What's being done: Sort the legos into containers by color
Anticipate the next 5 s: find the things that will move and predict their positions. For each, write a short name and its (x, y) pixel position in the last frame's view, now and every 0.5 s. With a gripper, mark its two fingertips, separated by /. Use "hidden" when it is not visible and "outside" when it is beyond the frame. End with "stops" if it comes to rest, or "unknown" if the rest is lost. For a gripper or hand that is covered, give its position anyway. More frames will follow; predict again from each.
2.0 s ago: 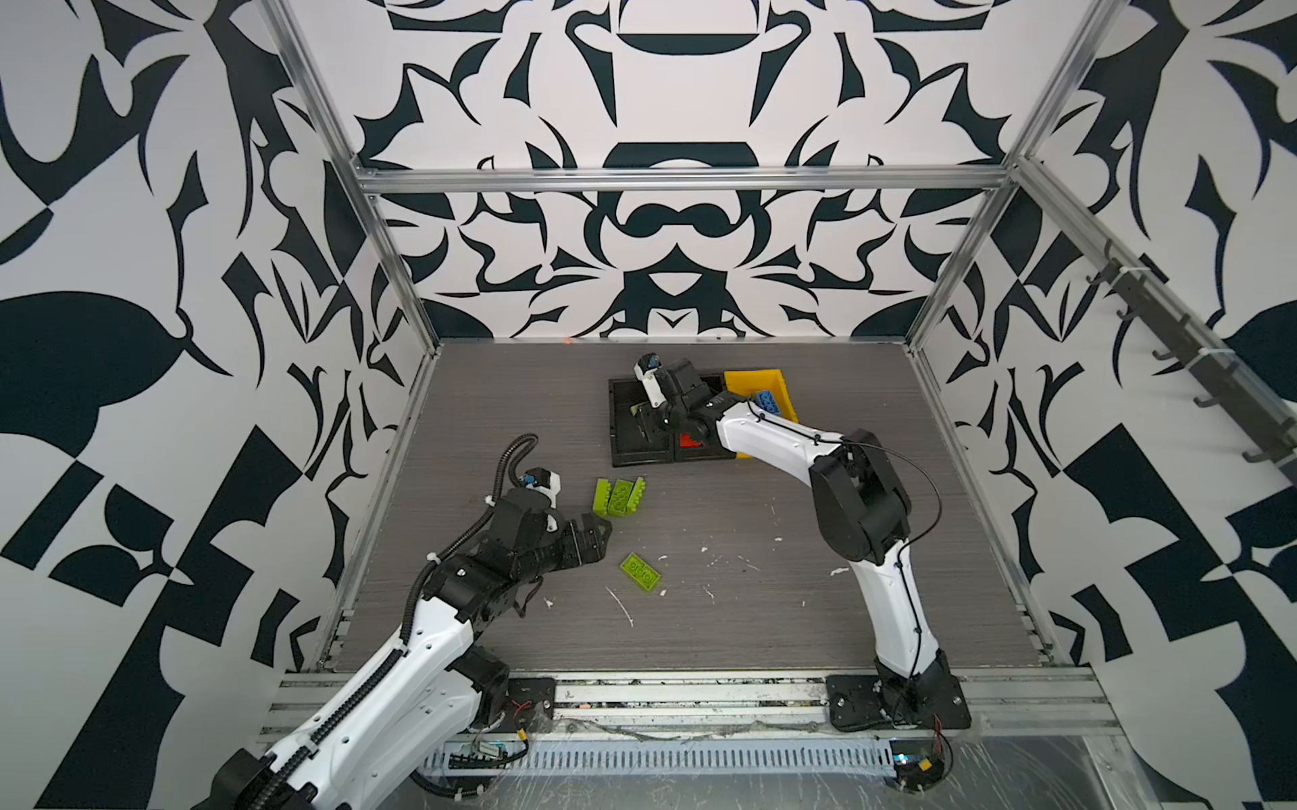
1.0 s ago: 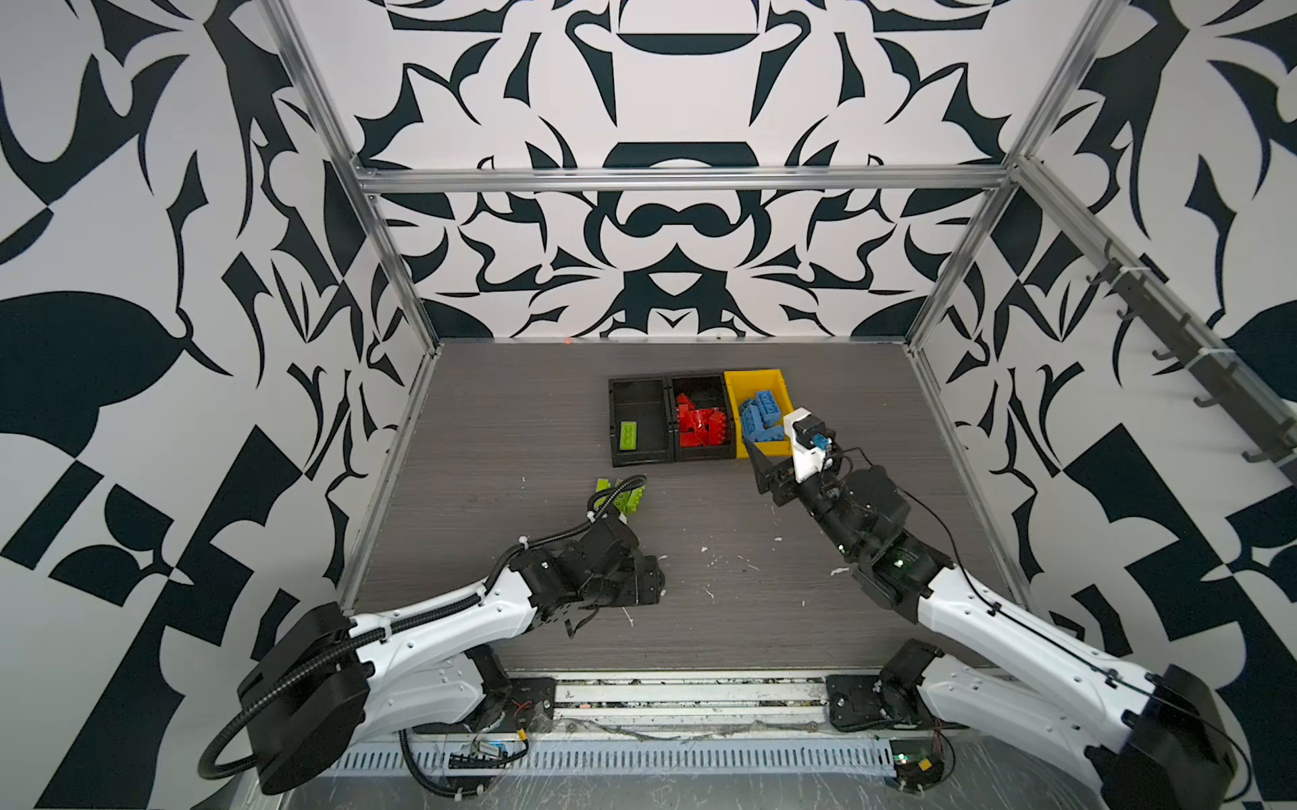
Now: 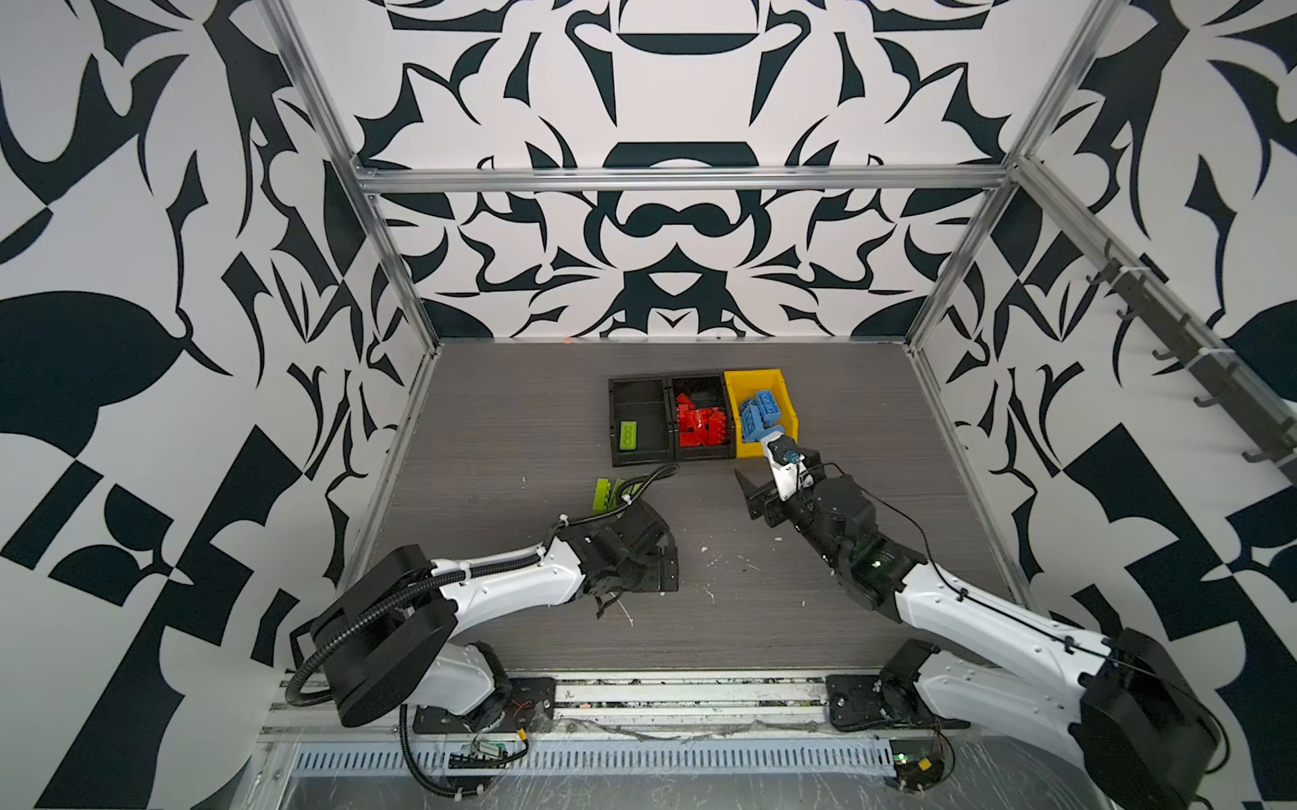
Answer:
green lego brick: hidden (649, 578) (651, 579) (651, 579) hidden hidden hidden hidden (648, 429) stops
left gripper: (671, 589)/(673, 561) (682, 578)/(688, 548) (659, 587)/(673, 563) (651, 581)/(665, 569) (652, 561)/(668, 550) (637, 491)/(653, 487) (631, 435)/(647, 435) (634, 426)/(655, 426) (628, 437)/(655, 438) (614, 462)/(640, 463) (599, 487)/(625, 489)
right gripper: (740, 480)/(758, 516) (734, 484)/(752, 520) (729, 490)/(746, 526) (727, 490)/(746, 526) (727, 490)/(744, 526) (724, 491)/(741, 528) stops

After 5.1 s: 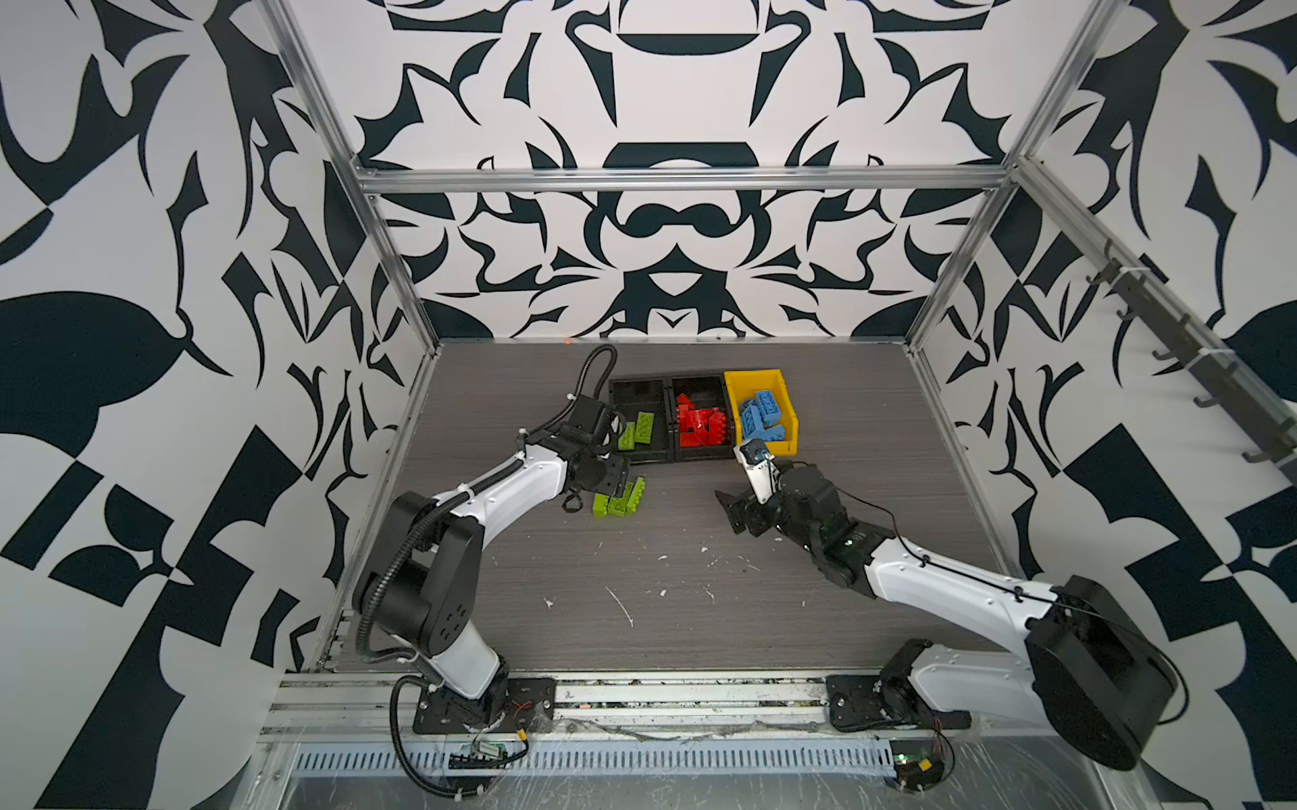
green lego brick: (602, 496) (602, 496) (605, 484) (609, 464) (613, 443) (625, 434) (639, 432) (648, 441) (648, 441) hidden hidden
left gripper: (596, 492)/(622, 494) (594, 495)/(615, 496) (596, 484)/(615, 485) (601, 465)/(619, 466) (605, 445)/(623, 447) (614, 430)/(635, 432) (623, 419)/(647, 421) (624, 431)/(651, 433) (625, 479)/(651, 483) (628, 492)/(652, 496) (628, 497)/(651, 501)

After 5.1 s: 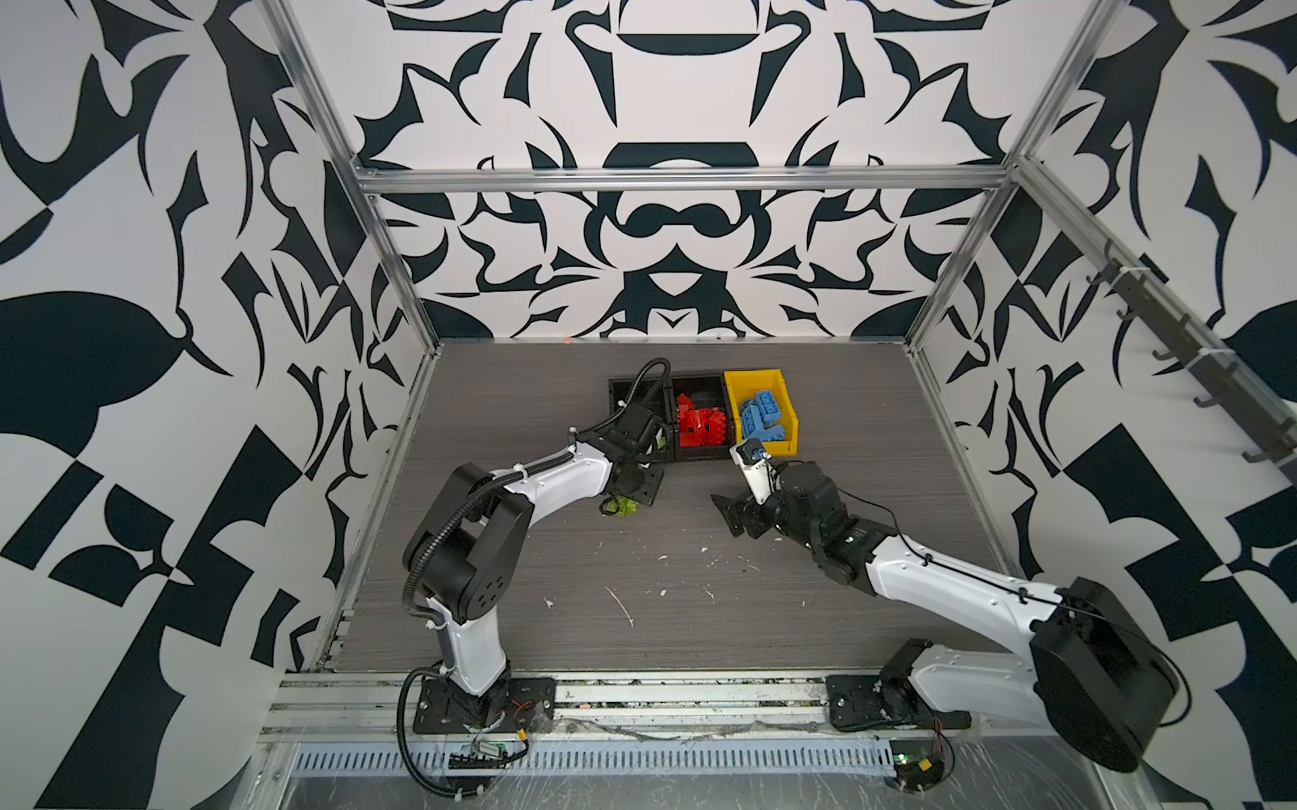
green lego brick: (634, 496) (634, 496) (638, 499) (645, 500) hidden hidden (648, 502) hidden hidden (638, 435) (639, 434)
left gripper: (628, 498)/(651, 502) (630, 496)/(651, 500) (629, 492)/(652, 497) (636, 495)/(660, 499) (642, 507)/(668, 513) (643, 509)/(667, 514) (645, 505)/(665, 509) (642, 475)/(660, 478) (631, 426)/(650, 428) (634, 424)/(658, 428) (621, 452)/(646, 460)

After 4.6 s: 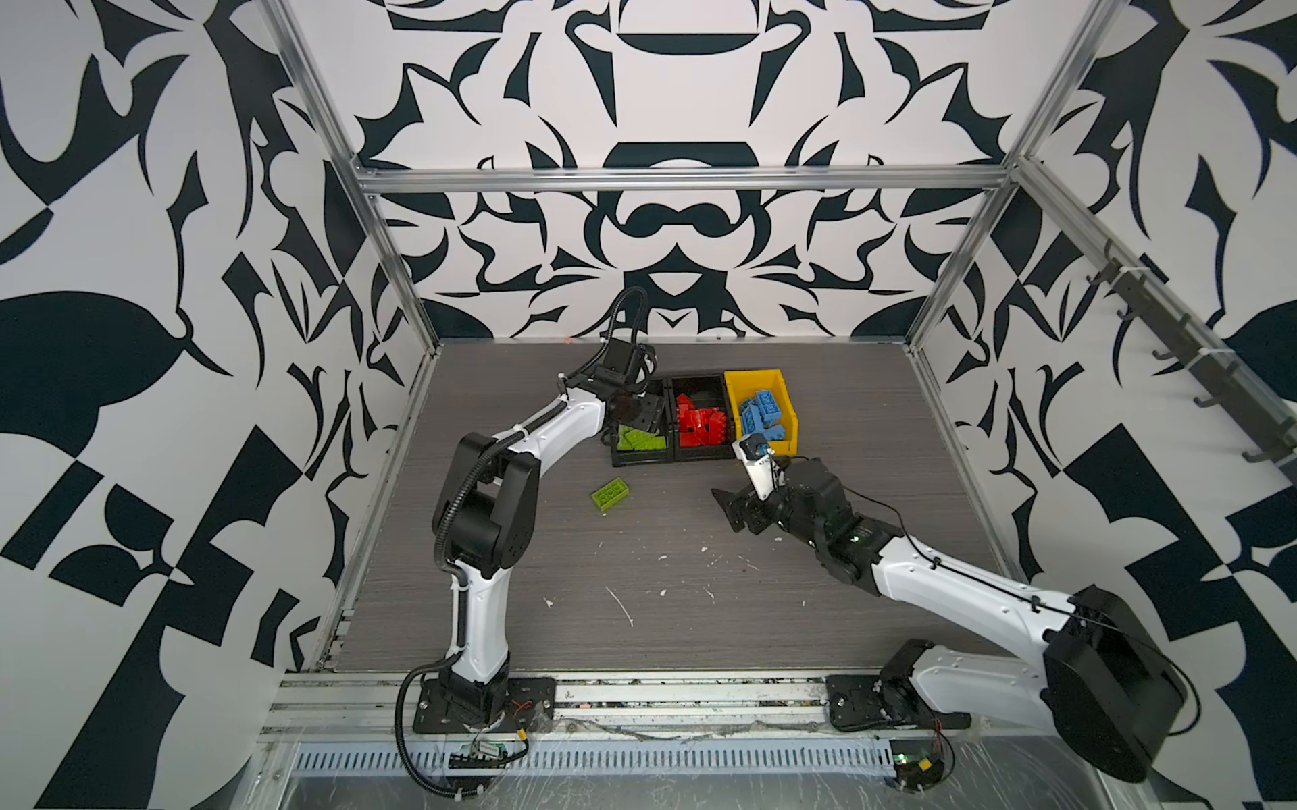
green lego brick: (610, 494) (610, 494) (610, 494) (610, 494) (610, 495) (608, 498) (608, 498) hidden hidden hidden (629, 414)
left gripper: (634, 425)/(661, 429) (617, 459)/(643, 468) (605, 486)/(630, 499) (610, 489)/(636, 503) (609, 496)/(634, 509) (606, 502)/(623, 510) (605, 499)/(621, 506) (613, 474)/(629, 480) (638, 423)/(655, 429) (626, 422)/(647, 429) (582, 446)/(604, 450)
right gripper: (713, 492)/(734, 531) (711, 495)/(733, 533) (709, 498)/(731, 535) (707, 498)/(730, 535) (707, 498)/(729, 535) (705, 498)/(727, 535) (705, 498)/(727, 535) (706, 498)/(727, 534) (707, 496)/(727, 533) (724, 485)/(741, 520) (779, 479)/(794, 510)

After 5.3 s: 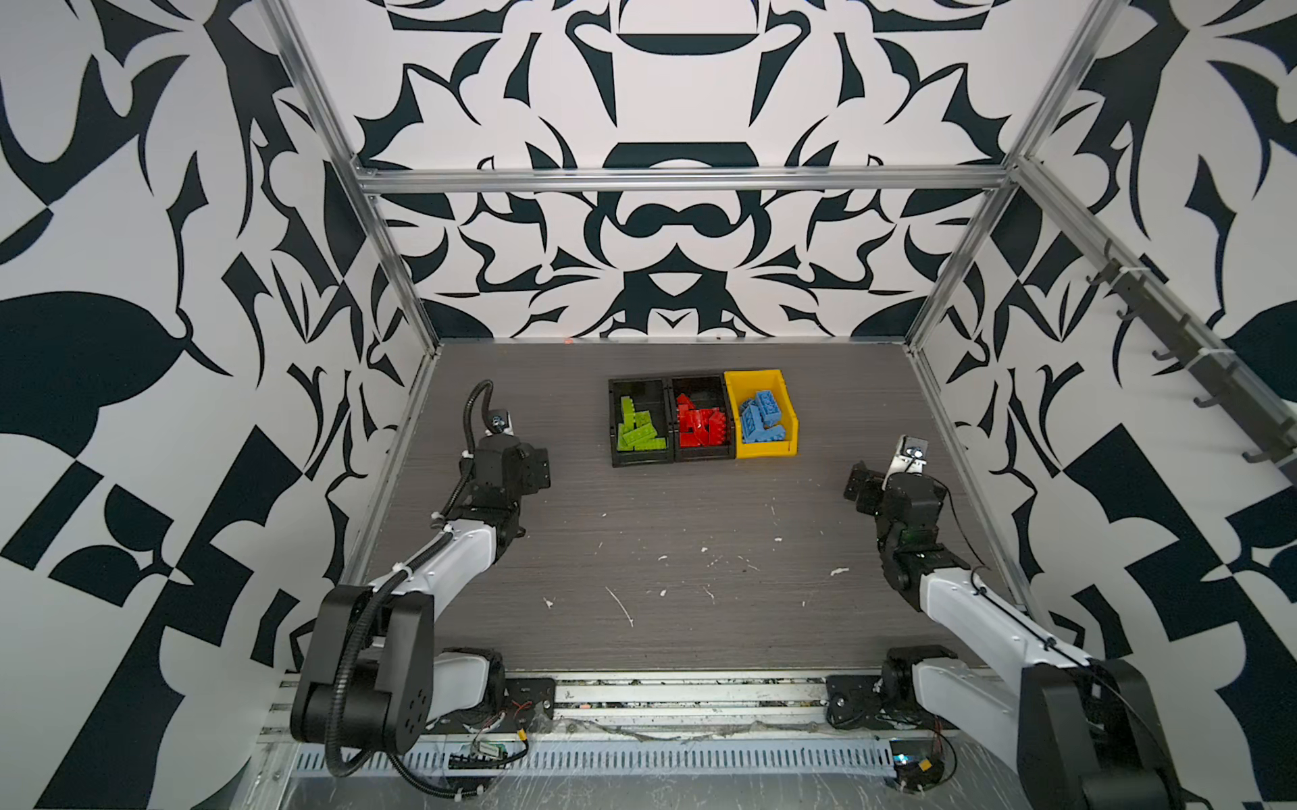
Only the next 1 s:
left gripper: (527, 482)/(547, 480) (517, 508)/(541, 504) (527, 488)/(551, 486)
right gripper: (847, 480)/(861, 506) (829, 486)/(847, 508) (817, 484)/(835, 506)

